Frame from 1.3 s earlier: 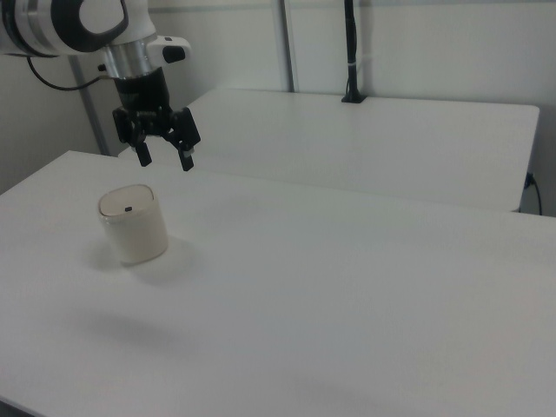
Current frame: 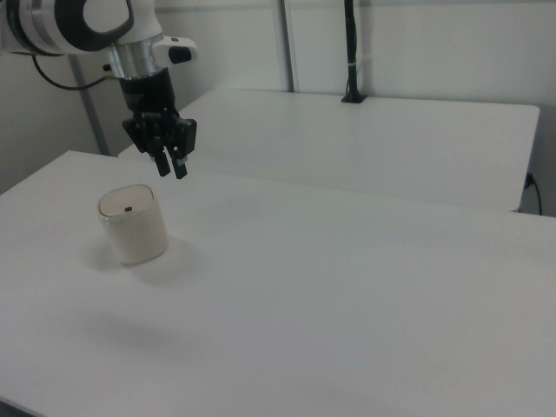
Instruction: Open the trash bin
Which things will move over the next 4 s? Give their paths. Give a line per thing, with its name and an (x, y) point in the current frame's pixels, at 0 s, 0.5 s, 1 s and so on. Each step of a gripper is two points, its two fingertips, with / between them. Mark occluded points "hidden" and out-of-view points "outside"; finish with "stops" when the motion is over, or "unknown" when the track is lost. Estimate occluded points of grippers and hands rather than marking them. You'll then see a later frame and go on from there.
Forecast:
small cream trash bin: (133, 224) (133, 224) (133, 224) (133, 224) (133, 224) (133, 224) (134, 223) (132, 217) (131, 210)
gripper: (183, 176)/(166, 174) (170, 177)/(169, 177) (144, 188)/(143, 188) (129, 192)/(129, 192) (129, 206)/(128, 206) (129, 206)/(128, 206) (130, 204)/(129, 204) (140, 173)/(138, 173) (163, 166)/(160, 166)

